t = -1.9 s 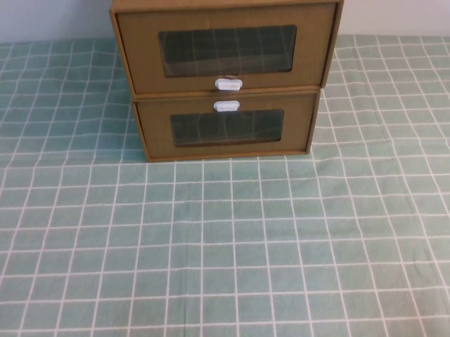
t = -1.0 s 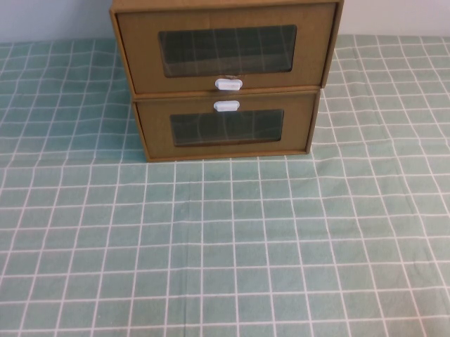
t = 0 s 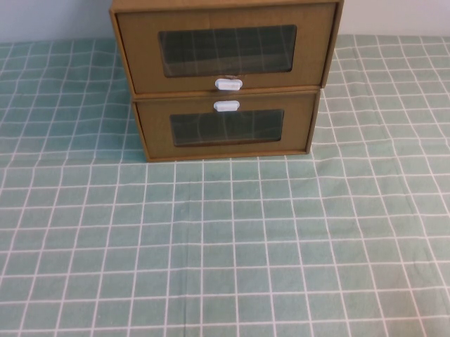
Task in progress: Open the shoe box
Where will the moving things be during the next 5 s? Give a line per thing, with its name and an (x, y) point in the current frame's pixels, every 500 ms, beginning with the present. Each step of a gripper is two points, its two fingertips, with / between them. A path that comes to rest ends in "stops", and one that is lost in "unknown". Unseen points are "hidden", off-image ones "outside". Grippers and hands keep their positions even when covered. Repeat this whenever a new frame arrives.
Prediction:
brown shoe box drawer with window: (226, 48) (226, 48) (226, 48) (226, 48) (226, 48) (226, 49) (226, 50) (227, 53) (228, 55) stops
right gripper: outside outside outside outside outside (367, 45)/(368, 84) (290, 102)/(289, 134) (244, 106)/(238, 142) (233, 117)/(227, 146) (231, 125)/(225, 149) (233, 117)/(227, 140)

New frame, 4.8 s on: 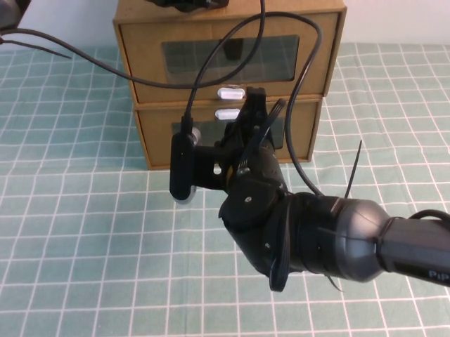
brown shoe box drawer with window: (229, 57) (231, 57) (231, 58) (231, 58) (231, 58) (231, 58) (231, 58) (231, 58) (231, 58) (244, 60) (239, 53)
left gripper: (227, 5)/(227, 1) (229, 6)/(229, 1) (230, 6)/(230, 1) (230, 6)/(230, 1) (231, 6)/(231, 1) (231, 6)/(231, 1) (231, 6)/(231, 1) (231, 6)/(231, 1) (231, 6)/(231, 1) (243, 8)/(243, 2) (233, 1)/(232, 0)
right gripper: (233, 122)/(228, 146) (232, 108)/(227, 132) (232, 99)/(228, 121) (236, 96)/(231, 117) (238, 95)/(233, 117) (241, 94)/(236, 117) (238, 90)/(234, 112) (232, 86)/(229, 107) (234, 86)/(233, 97) (247, 104)/(245, 119) (246, 139)/(243, 154)

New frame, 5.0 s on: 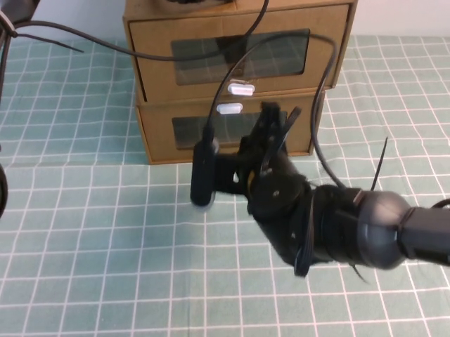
brown shoe box drawer with window: (239, 53) (231, 57) (222, 60) (221, 59) (219, 57) (217, 57) (219, 63) (218, 72) (215, 80) (213, 88) (208, 88)
left gripper: (233, 1)/(232, 0) (226, 3)/(225, 0) (218, 5)/(218, 1) (217, 4)/(217, 1) (215, 4)/(215, 0) (214, 4)/(214, 0) (215, 3)/(215, 0) (215, 2)/(215, 0) (213, 1)/(212, 0) (211, 0)/(210, 0) outside
right gripper: (246, 139)/(243, 154) (236, 111)/(233, 131) (226, 83)/(223, 108) (222, 81)/(221, 100) (220, 83)/(219, 95) (219, 84)/(218, 94) (220, 94)/(219, 104) (218, 114)/(217, 125) (214, 136)/(214, 148) (211, 158)/(210, 171) (183, 121)/(176, 167)

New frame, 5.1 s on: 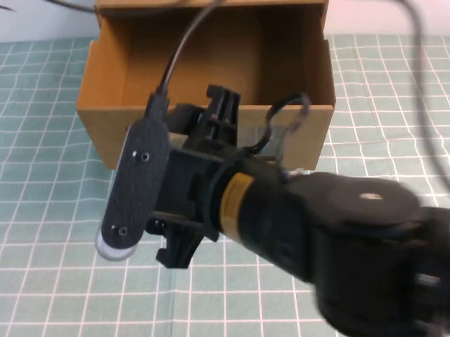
right gripper: (176, 111)/(167, 165) (355, 28)/(359, 70) outside outside outside outside outside outside outside outside outside

